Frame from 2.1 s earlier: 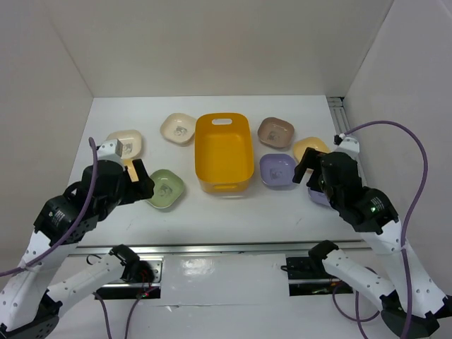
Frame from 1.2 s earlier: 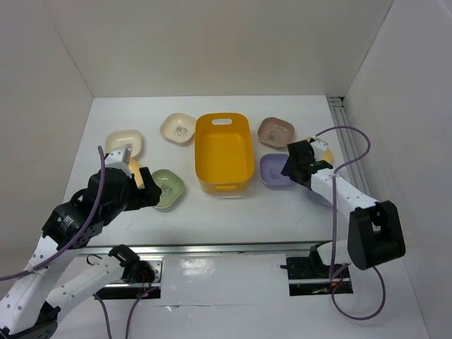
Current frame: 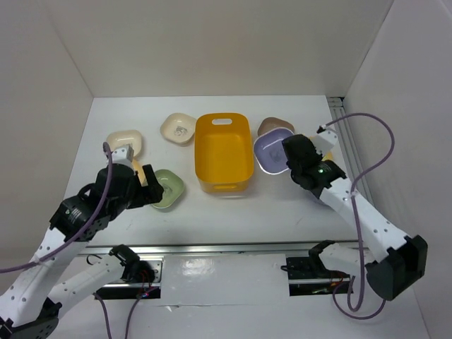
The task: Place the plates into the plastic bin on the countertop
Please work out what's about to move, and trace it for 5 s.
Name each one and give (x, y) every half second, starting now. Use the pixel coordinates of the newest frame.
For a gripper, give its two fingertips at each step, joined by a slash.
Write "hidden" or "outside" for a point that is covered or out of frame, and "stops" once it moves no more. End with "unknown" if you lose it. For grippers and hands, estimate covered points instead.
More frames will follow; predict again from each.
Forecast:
purple plate: (275, 150) (231, 143) (222, 144) (223, 150) (224, 152) (224, 152) (224, 152) (224, 152) hidden hidden hidden
green plate: (165, 189) (165, 189) (165, 189) (165, 189) (168, 187) (174, 170) (198, 143) (225, 141) (223, 151) stops
robot's left gripper: (137, 192)/(162, 188) (145, 208)/(165, 192) (139, 214)/(155, 197) (146, 205)/(157, 194) (156, 197)/(156, 197) (150, 183)/(150, 183) (185, 142)/(185, 142) (207, 139)/(214, 139) (200, 144)/(221, 143) (176, 160)/(201, 157) (168, 174)/(192, 169)
robot's right gripper: (300, 159)/(300, 159) (252, 133)/(253, 133) (239, 131)/(239, 131) (213, 131)/(236, 126) (225, 121)/(251, 117) (244, 123)/(272, 121) (253, 124)/(282, 122) (262, 132)/(290, 131) (279, 133)/(301, 137) (279, 124)/(298, 127) (292, 130)/(292, 130)

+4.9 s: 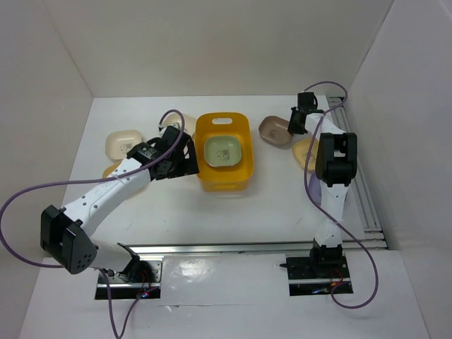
brown plate: (276, 131) (279, 113) (255, 104) (226, 138) (224, 150) stops
yellow plate: (126, 178) (126, 178) (125, 178) (126, 177) (126, 177) (125, 177) (125, 178) (123, 176) (146, 146) (210, 121) (222, 134)
robot's left gripper: (170, 174)/(194, 170) (140, 171)/(162, 158) (105, 190)/(122, 172) (98, 209)/(113, 189) (100, 209)/(114, 190) (101, 209)/(114, 191) (104, 208)/(114, 194) (113, 196)/(113, 196) (122, 159)/(122, 159) (204, 133)/(204, 133) (206, 143)/(207, 143)
robot's right gripper: (291, 132)/(294, 133) (297, 120)/(297, 120) (264, 91)/(264, 91) (236, 124)/(239, 123) (198, 147)/(217, 134) (200, 148)/(220, 133) (205, 154)/(224, 140) (210, 152)/(230, 139) (230, 134)/(254, 127) (298, 137)/(322, 146) (313, 144)/(333, 156)

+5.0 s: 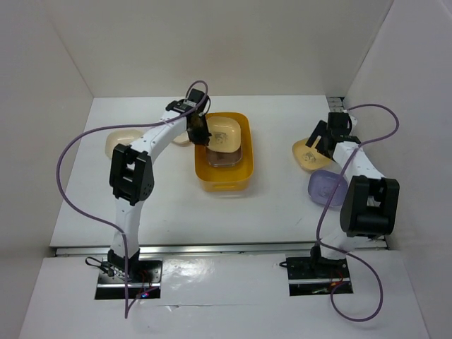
yellow plate: (222, 134) (223, 148) stops
yellow plate: (312, 153) (312, 153) (311, 151) (301, 136) (259, 117) (227, 130) (226, 146) stops
cream plate: (124, 145) (124, 145) (124, 145) (124, 145) (124, 145) (124, 145) (124, 145) (124, 145) (138, 137) (162, 123) (207, 140)
robot's left gripper: (205, 145)/(208, 144) (201, 147)/(219, 142) (196, 131)/(219, 126) (156, 144)/(180, 137) (144, 156)/(167, 148) (121, 136)/(141, 122) (106, 145)/(122, 130) (103, 162)/(118, 147) (111, 154)/(111, 154) (126, 139)/(126, 139) (186, 149)/(186, 149)
robot's right gripper: (313, 145)/(333, 157) (318, 151)/(338, 162) (319, 154)/(333, 163) (320, 144)/(320, 144) (282, 96)/(282, 96) (237, 122)/(237, 122) (203, 134)/(223, 123) (195, 150)/(215, 135) (209, 147)/(231, 133) (269, 150)/(294, 152) (303, 164)/(325, 177)

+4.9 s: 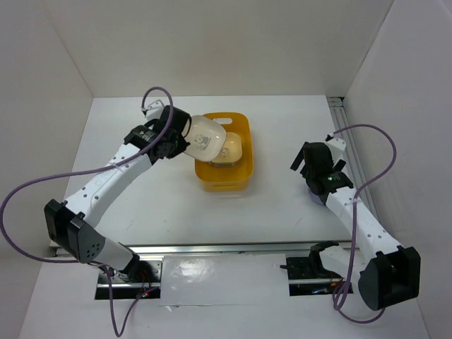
cream plate: (203, 138) (220, 146) (222, 147) (222, 147) (222, 147) (222, 147) (222, 147) (222, 147) hidden hidden (222, 149)
purple plate: (328, 189) (328, 189) (328, 189) (327, 187) (317, 169) (277, 125) (235, 129) (216, 138) (220, 145) stops
cream plate: hidden (179, 129) (179, 129) (179, 129) (179, 129) (179, 129) (179, 129) (179, 129) (177, 128) (176, 114) (179, 101)
robot's left gripper: (181, 146)/(181, 146) (202, 158)/(202, 158) (201, 160)/(216, 148) (217, 155)/(237, 144) (154, 145)/(174, 129) (144, 146)/(160, 131) (155, 137)/(171, 125) (154, 139)/(169, 128) (157, 135)/(171, 125) (162, 129)/(163, 128) (176, 105)/(177, 104)
robot's right gripper: (301, 163)/(323, 175) (306, 168)/(328, 182) (305, 172)/(326, 185) (302, 181)/(321, 191) (311, 179)/(311, 179) (266, 114)/(266, 114) (201, 143)/(201, 143) (199, 142)/(202, 141) (187, 140)/(210, 136) (202, 140)/(228, 136) (229, 143)/(257, 142)

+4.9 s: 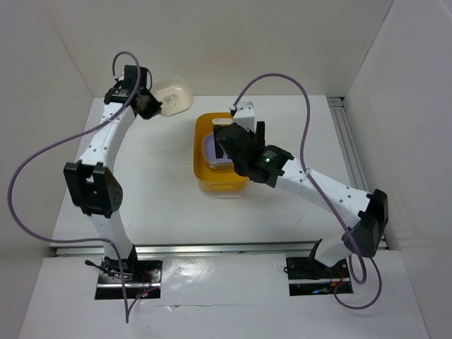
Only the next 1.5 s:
cream plate: (172, 97) (223, 126) (222, 142) (222, 147)
robot's left gripper: (159, 112)/(160, 112) (206, 135)/(207, 135) (199, 150)/(216, 142) (188, 146)/(214, 139)
robot's right gripper: (223, 142)/(251, 140) (255, 140)/(284, 142) (267, 138)/(297, 142) (271, 146)/(301, 148)

